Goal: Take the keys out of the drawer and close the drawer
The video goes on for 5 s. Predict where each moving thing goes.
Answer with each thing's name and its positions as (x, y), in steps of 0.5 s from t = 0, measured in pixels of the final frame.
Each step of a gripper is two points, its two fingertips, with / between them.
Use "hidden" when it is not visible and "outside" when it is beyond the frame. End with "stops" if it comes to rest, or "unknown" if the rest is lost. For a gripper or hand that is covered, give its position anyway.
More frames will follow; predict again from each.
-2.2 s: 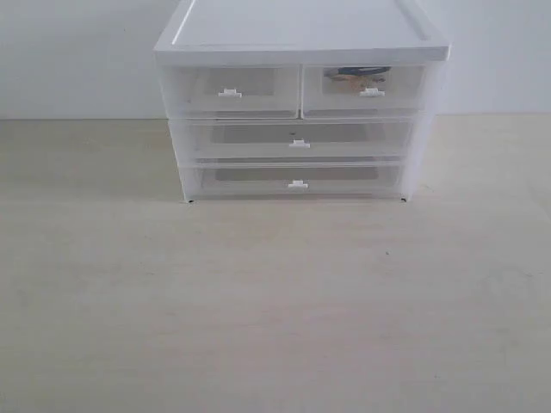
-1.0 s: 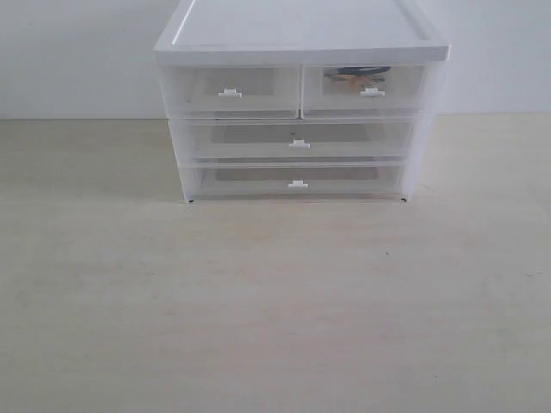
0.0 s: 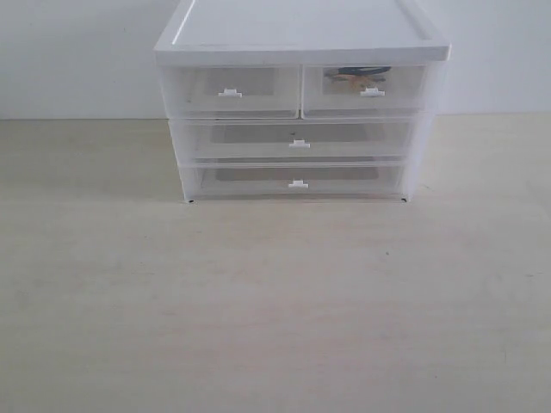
robot's left gripper: outside outside outside outside outside (120, 73)/(123, 76) (223, 116)/(225, 118) (230, 80)/(231, 83) stops
robot's right gripper: outside outside outside outside (536, 146)/(536, 146) (454, 128)/(454, 128) (384, 175)/(384, 175) (393, 125)/(393, 125) (455, 4)/(455, 4) outside outside

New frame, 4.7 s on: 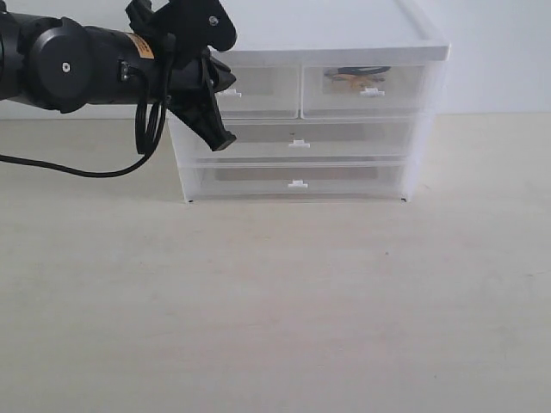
robot's left gripper: (230, 80)/(232, 82) (230, 78)/(232, 81) (230, 79)/(232, 81) (229, 85)/(231, 88) (229, 85)/(231, 88) (229, 85)/(231, 88) (229, 85)/(231, 88) (229, 85)/(231, 88) (229, 85)/(231, 88) (234, 110)/(235, 113) (235, 108)/(236, 110)
robot's right gripper: outside outside outside (364, 248)/(364, 248) (502, 153)/(503, 153) (382, 24)/(382, 24) outside (451, 129)/(451, 130) (398, 93)/(399, 93) (385, 135)/(403, 148) (347, 108)/(374, 128)

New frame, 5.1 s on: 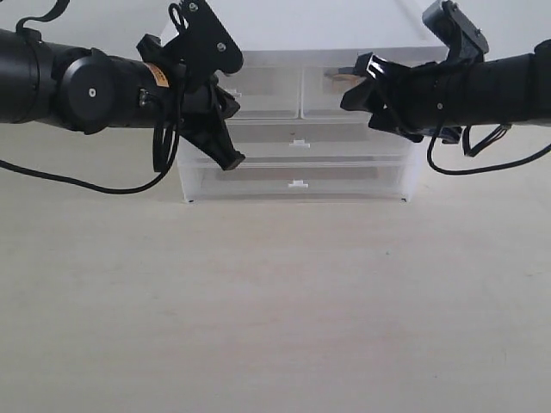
translucent plastic drawer cabinet: (300, 100) (300, 100) (300, 100) (300, 100) (298, 100) (291, 100) (288, 100) stops
small clear plastic drawer: (362, 88) (362, 88) (362, 88) (361, 88) (359, 88) (352, 88) (349, 89) stops
keys with black loop strap: (356, 77) (356, 77) (356, 77) (355, 77) (353, 77) (346, 78) stops
robot's left gripper: (235, 108)/(237, 110) (235, 107)/(237, 110) (235, 107)/(237, 110) (235, 107)/(237, 110) (235, 107)/(237, 110) (235, 106)/(237, 109) (252, 103)/(254, 105) (261, 79)/(263, 81) stops
robot's right gripper: (343, 102)/(369, 122) (346, 90)/(373, 110) (355, 84)/(383, 105) (368, 93)/(372, 96) (366, 93)/(370, 96) (355, 97)/(358, 100) (356, 98)/(359, 100) (356, 98)/(359, 100) (355, 100)/(356, 100) (346, 104)/(347, 104) (366, 145)/(367, 145)

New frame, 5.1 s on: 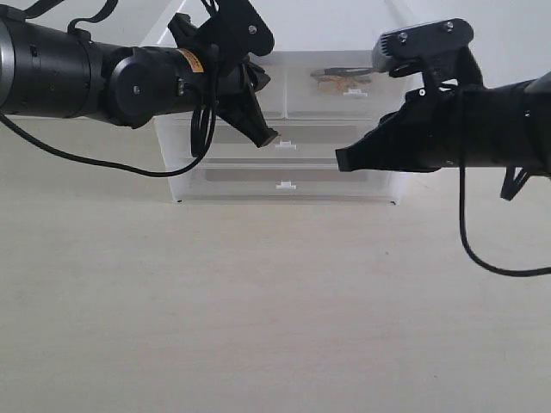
robot's right gripper: (368, 143)/(369, 143) (391, 122)/(391, 122) (403, 99)/(403, 100) (349, 141)/(349, 142) (326, 103)/(326, 104) (346, 128)/(346, 129) (369, 102)/(369, 135) (362, 67)/(359, 102) (363, 91)/(362, 105) (353, 75)/(352, 99) (350, 93)/(350, 94)

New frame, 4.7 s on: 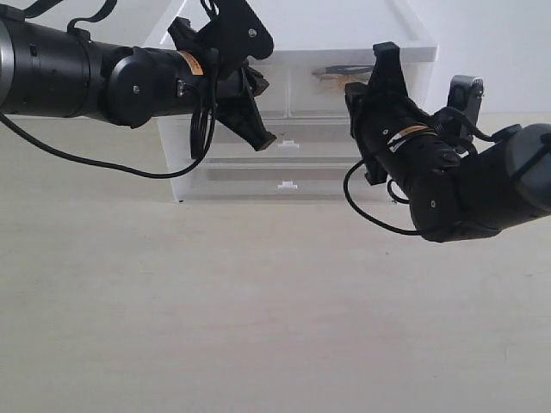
translucent plastic drawer cabinet: (289, 99) (289, 99) (286, 100) (284, 101) (285, 102) (286, 103) (298, 103) (304, 100) stops
small clear plastic drawer: (350, 87) (353, 90) (350, 93) (348, 97) (352, 100) (356, 102) (371, 106) (379, 110) (386, 120) (393, 126) (394, 128)
keys with black loop strap: (345, 77) (347, 79) (344, 84) (340, 89) (342, 92) (344, 95) (359, 99) (366, 103) (371, 115) (378, 121) (378, 122)
robot's left gripper: (263, 85)/(265, 87) (263, 85)/(265, 87) (263, 85)/(265, 87) (263, 90)/(264, 93) (262, 93)/(264, 96) (263, 96)/(264, 98) (268, 87)/(270, 90) (274, 96)/(275, 99) stops
robot's right gripper: (351, 92)/(351, 95) (351, 95)/(351, 96) (352, 104)/(352, 106) (342, 108)/(342, 110) (342, 107)/(342, 109) (356, 115)/(357, 117) (370, 112)/(370, 113) (378, 125)/(378, 127) (377, 142)/(378, 144) (391, 147)/(391, 149) (391, 146)/(393, 154)

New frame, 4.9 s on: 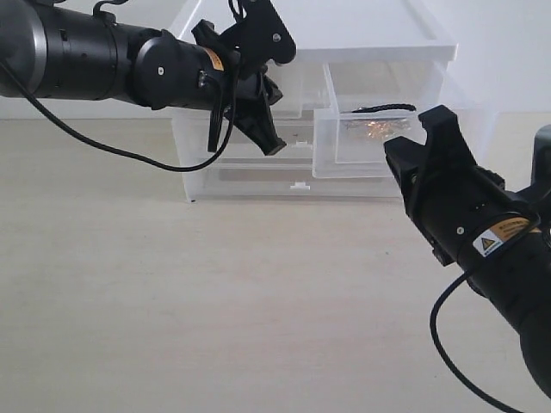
small clear plastic drawer: (395, 127) (389, 131) (388, 136) (392, 139) stops
robot's left gripper: (275, 94)/(276, 97) (275, 94)/(276, 96) (275, 94)/(276, 96) (275, 93)/(276, 96) (275, 93)/(276, 96) (275, 93)/(276, 96) (275, 95)/(276, 97) (271, 83)/(273, 85) (263, 56)/(265, 58) (246, 39)/(248, 42) (211, 2)/(213, 5)
robot's right gripper: (393, 149)/(393, 150) (374, 128)/(383, 161) (373, 146)/(385, 178) (397, 161)/(408, 193) (452, 134)/(453, 135) (484, 90)/(484, 90) outside outside outside (414, 39)/(414, 39) (401, 38)/(402, 38)

